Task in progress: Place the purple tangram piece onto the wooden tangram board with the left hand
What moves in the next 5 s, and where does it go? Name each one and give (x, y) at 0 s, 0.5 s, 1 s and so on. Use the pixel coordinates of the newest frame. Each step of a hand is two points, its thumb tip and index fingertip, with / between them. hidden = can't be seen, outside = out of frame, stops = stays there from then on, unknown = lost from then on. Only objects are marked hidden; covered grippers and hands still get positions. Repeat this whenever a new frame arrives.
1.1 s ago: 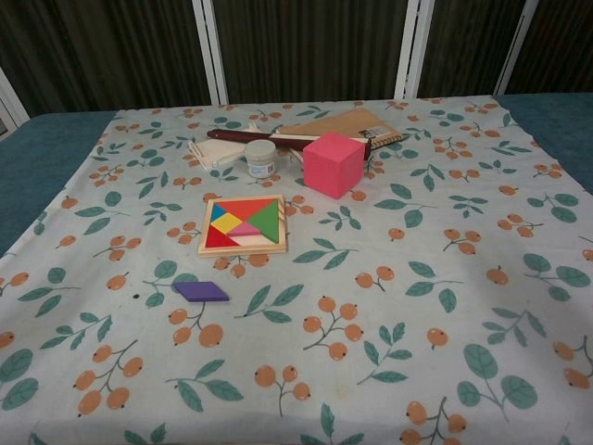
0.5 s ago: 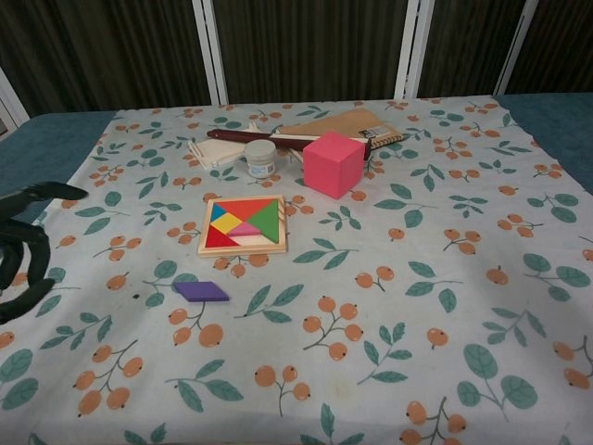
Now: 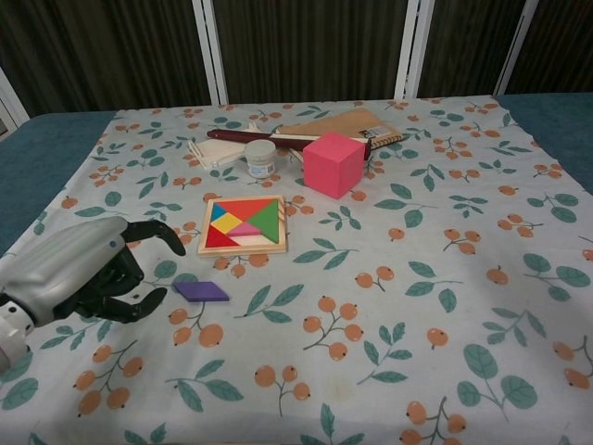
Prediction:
purple tangram piece: (201, 291) (201, 291) (205, 288) (221, 259) (254, 221) (281, 212) (278, 218) (267, 218) (260, 226) (255, 229) (254, 233)
left robot hand: (165, 289)/(183, 254) (183, 299)/(197, 270) (188, 297)/(195, 279) (203, 268)/(208, 253) (236, 231)/(241, 216) (263, 218)/(269, 206) (261, 220)/(268, 210) (249, 219)/(257, 209) (242, 227)/(251, 216) (237, 230)/(246, 220) (236, 231)/(246, 220)

